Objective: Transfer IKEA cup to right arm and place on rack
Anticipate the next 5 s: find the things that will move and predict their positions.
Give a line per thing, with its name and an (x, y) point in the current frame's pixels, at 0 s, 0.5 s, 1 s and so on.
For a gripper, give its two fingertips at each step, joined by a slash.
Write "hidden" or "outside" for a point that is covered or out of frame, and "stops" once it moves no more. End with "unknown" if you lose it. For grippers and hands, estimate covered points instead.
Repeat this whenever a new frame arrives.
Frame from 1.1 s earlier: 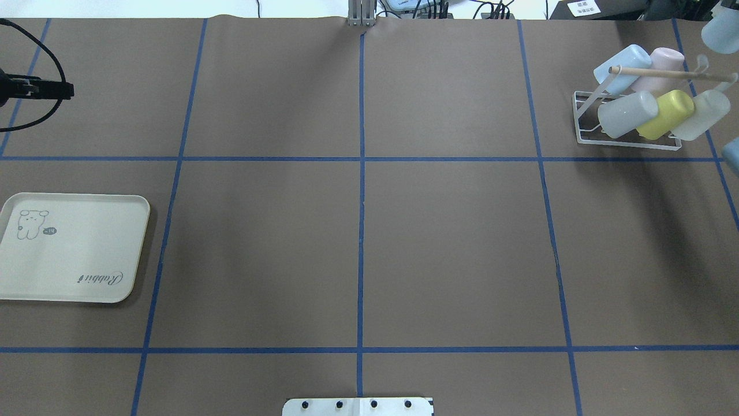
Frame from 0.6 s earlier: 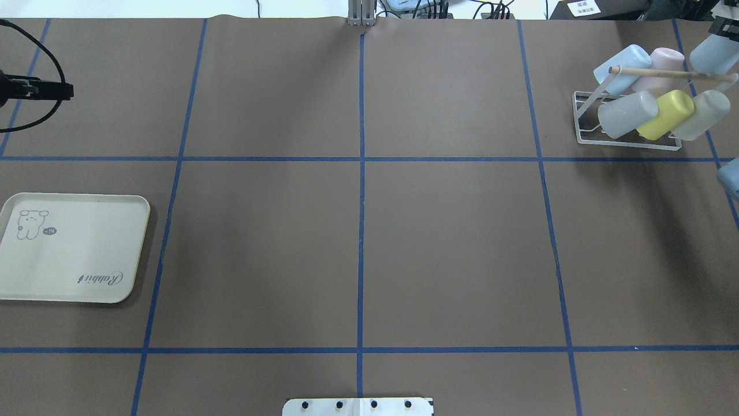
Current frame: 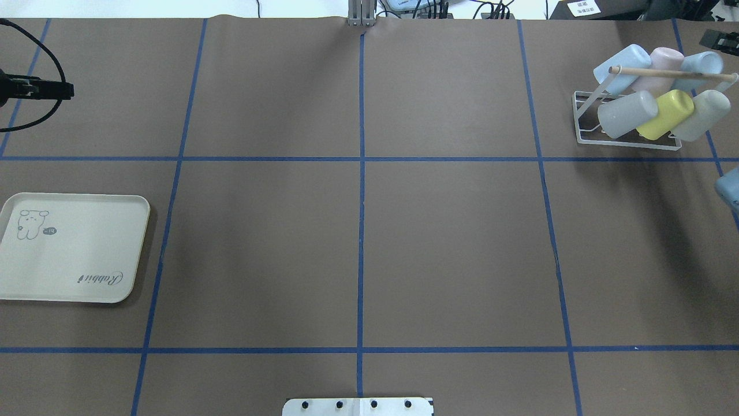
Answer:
robot's left gripper: (19, 83)/(70, 90) outside/(39, 79) outside outside outside outside outside outside outside outside outside
robot's right gripper: (712, 36)/outside (692, 35)/(738, 43) (732, 37)/outside outside outside outside outside outside outside stops

